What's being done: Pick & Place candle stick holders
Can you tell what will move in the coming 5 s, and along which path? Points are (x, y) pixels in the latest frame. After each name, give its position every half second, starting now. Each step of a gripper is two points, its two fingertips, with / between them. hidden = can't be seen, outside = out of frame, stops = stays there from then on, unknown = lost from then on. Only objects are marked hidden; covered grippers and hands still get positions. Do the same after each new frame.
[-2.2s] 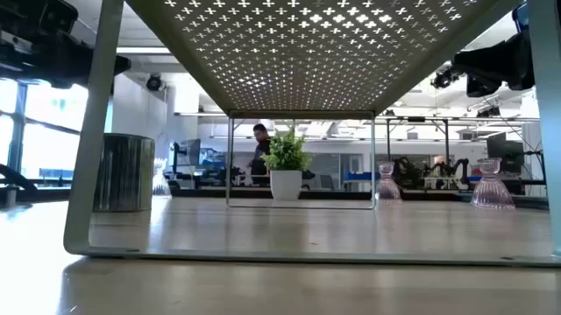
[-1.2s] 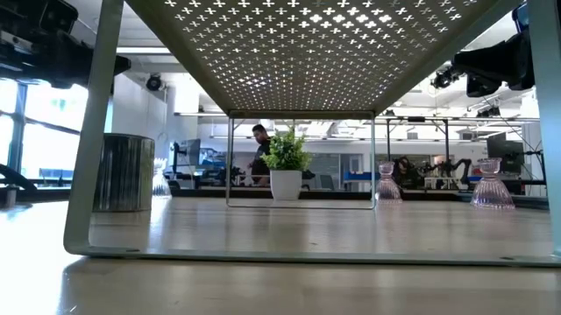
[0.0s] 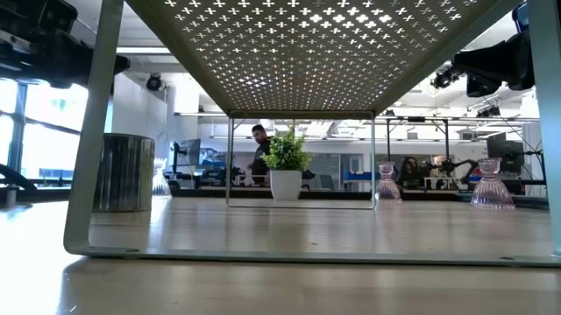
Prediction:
left gripper: (129, 61)/(129, 66) (116, 57)/(116, 62) (125, 62)/(125, 66) (123, 59)/(134, 72) (121, 57)/(139, 75) (121, 56)/(139, 75) (122, 57)/(140, 76) (129, 57)/(143, 75) (132, 47)/(145, 67) (133, 44)/(145, 67) (133, 41)/(145, 66)
right gripper: (452, 62)/(455, 57) (452, 62)/(455, 57) (452, 62)/(455, 57) (453, 56)/(456, 50) (453, 54)/(457, 44) (447, 58)/(455, 43) (441, 55)/(453, 36) (440, 27)/(456, 10) outside outside outside

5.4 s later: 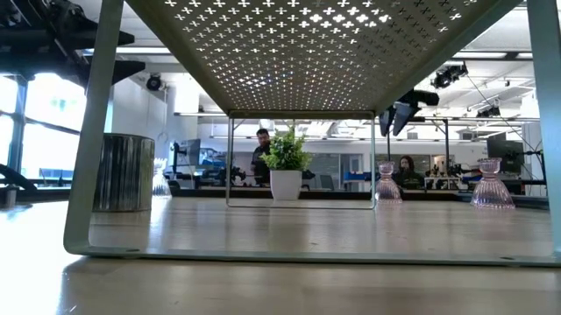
left gripper: (134, 38)/(145, 66) (134, 41)/(144, 68) (131, 40)/(144, 67) (131, 43)/(143, 70) (131, 45)/(143, 72) (131, 47)/(143, 73) (131, 48)/(143, 74) (131, 48)/(143, 74) (126, 44)/(141, 71) (126, 51)/(140, 77) (125, 50)/(140, 76)
right gripper: (384, 136)/(394, 135) (384, 142)/(394, 140) (382, 143)/(392, 141) (379, 145)/(393, 142) (379, 152)/(393, 151) (377, 159)/(391, 157) (377, 164)/(392, 162) (376, 164)/(391, 162) (376, 169)/(392, 164) (377, 175)/(392, 166) (384, 172)/(392, 166)

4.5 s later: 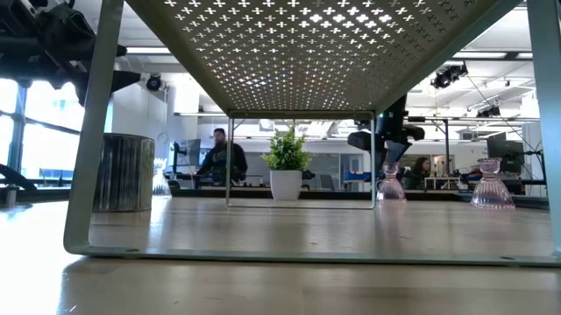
pink glass candlestick holder: (391, 184) (391, 183) (392, 182) (393, 169) (394, 115) hidden hidden hidden hidden hidden hidden
right gripper: (377, 175)/(392, 166) (384, 172)/(392, 166) (385, 172)/(393, 166) (386, 158)/(394, 152) (389, 102)/(399, 97) outside outside outside outside outside outside

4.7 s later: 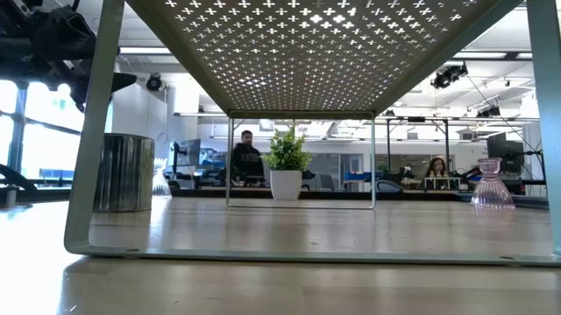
left gripper: (119, 51)/(136, 79) (117, 50)/(134, 77) (116, 49)/(133, 76) (116, 49)/(133, 76) (115, 49)/(133, 76) (114, 49)/(132, 76) (113, 49)/(132, 76) (107, 47)/(128, 72) (106, 51)/(128, 71) (110, 62)/(131, 73) (110, 65)/(129, 74)

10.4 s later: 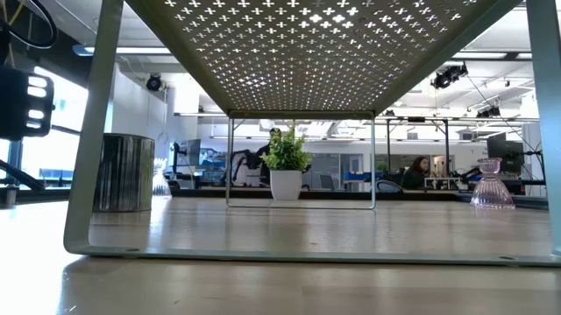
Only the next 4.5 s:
ribbed metallic candle holder: hidden hidden hidden hidden hidden hidden hidden hidden (6, 147) (10, 95)

